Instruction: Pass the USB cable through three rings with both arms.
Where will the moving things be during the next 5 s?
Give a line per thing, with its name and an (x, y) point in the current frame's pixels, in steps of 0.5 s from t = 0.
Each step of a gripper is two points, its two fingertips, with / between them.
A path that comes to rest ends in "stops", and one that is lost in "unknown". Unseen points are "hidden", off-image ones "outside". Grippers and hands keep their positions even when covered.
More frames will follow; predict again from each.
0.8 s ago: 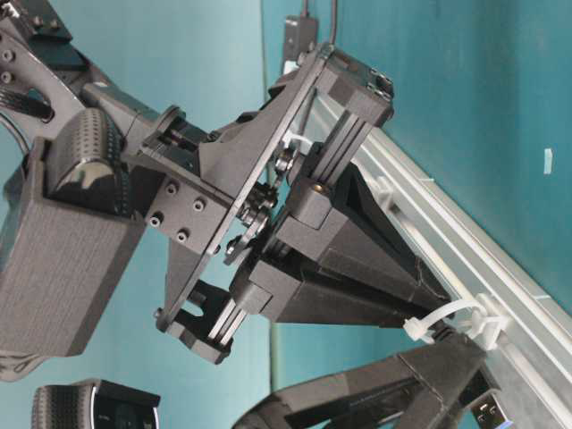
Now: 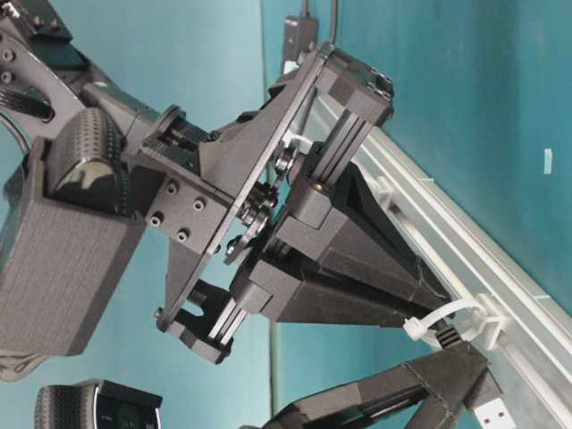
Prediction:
black USB cable: (374, 245) (374, 245) (375, 244) (370, 234) (366, 222) (363, 228) (362, 229) (367, 226) (369, 229) stops
left gripper: (440, 325)/(453, 312) (439, 325)/(453, 312) (383, 322)/(464, 265) (363, 245)/(437, 195) (317, 195)/(375, 156) (272, 153)/(318, 116) (250, 147)/(296, 112) (241, 141)/(283, 108) (235, 134)/(272, 105) (156, 113)/(174, 83) (42, 54)/(52, 45)
right gripper: (484, 359)/(472, 347) (484, 360)/(473, 348) (502, 410)/(489, 396) (512, 426)/(499, 414) outside outside outside outside outside outside outside

